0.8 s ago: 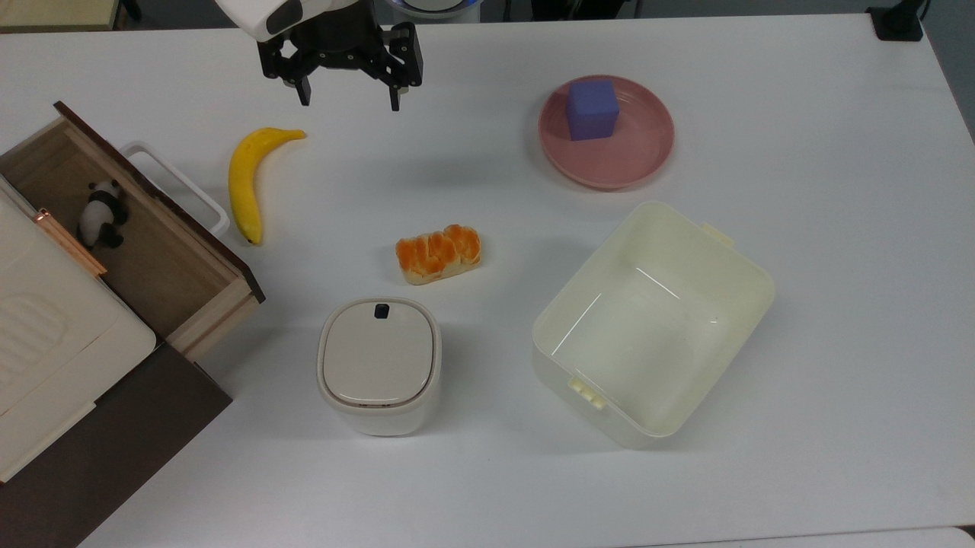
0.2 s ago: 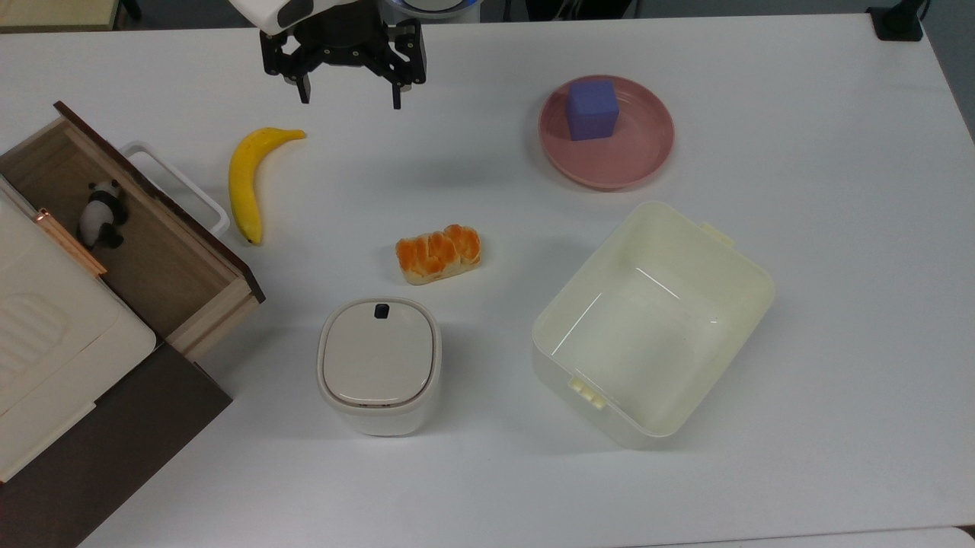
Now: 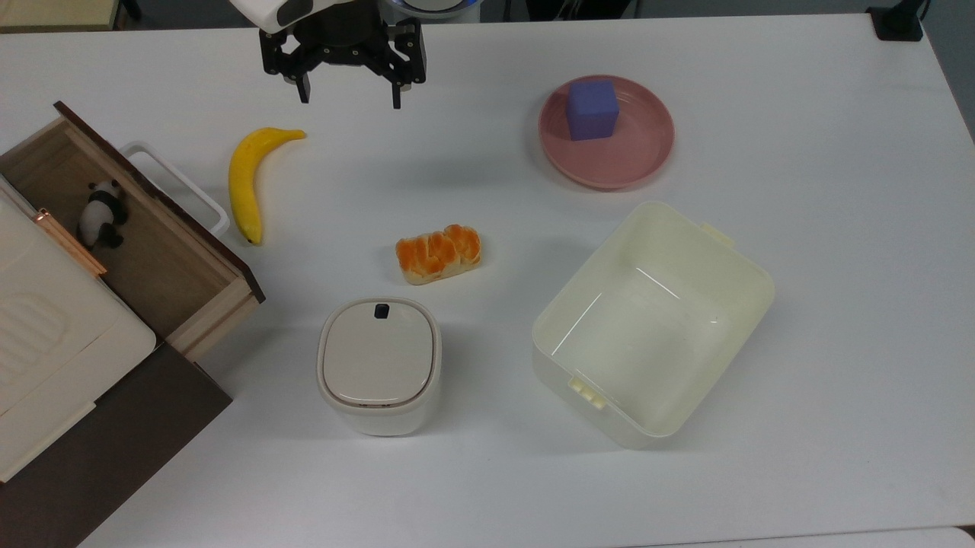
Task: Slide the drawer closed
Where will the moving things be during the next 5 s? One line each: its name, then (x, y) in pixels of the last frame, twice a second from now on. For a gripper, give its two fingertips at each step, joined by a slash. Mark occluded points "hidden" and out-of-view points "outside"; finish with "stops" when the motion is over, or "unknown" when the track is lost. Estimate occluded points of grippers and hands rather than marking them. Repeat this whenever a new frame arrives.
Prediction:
wooden drawer with white handle: (125, 237) (125, 237) (125, 237) (125, 237) (125, 237) (125, 237) (125, 237) (125, 237) (125, 237) (99, 261) (67, 285)
panda plush toy: (102, 215) (102, 215) (102, 215) (102, 215) (102, 215) (102, 215) (102, 215) (102, 215) (102, 215) (75, 235) hidden
gripper: (311, 98)/(395, 103) (314, 98)/(398, 103) (334, 106)/(390, 107) (365, 110)/(368, 110) (366, 110)/(366, 110) (338, 109)/(338, 109) (292, 141)/(292, 141) (276, 187)/(276, 187) (226, 204)/(226, 204) (185, 228)/(186, 229) (160, 255)/(161, 255)

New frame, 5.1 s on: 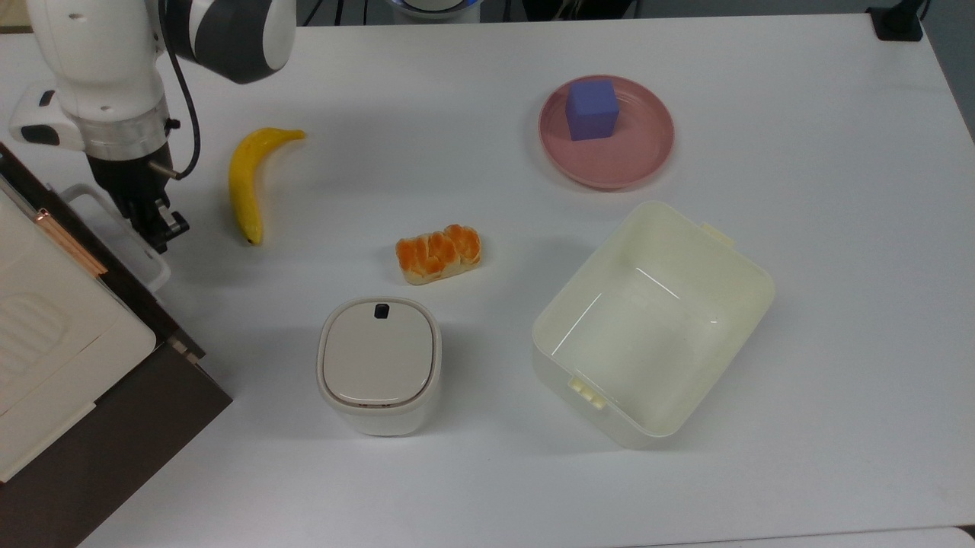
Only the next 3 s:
gripper: (158, 258)/(158, 259) (145, 273)/(145, 273) (146, 275)/(146, 275) (218, 283)/(219, 283) (348, 208)/(348, 208) (366, 112)/(371, 112) (328, 91)/(400, 97)

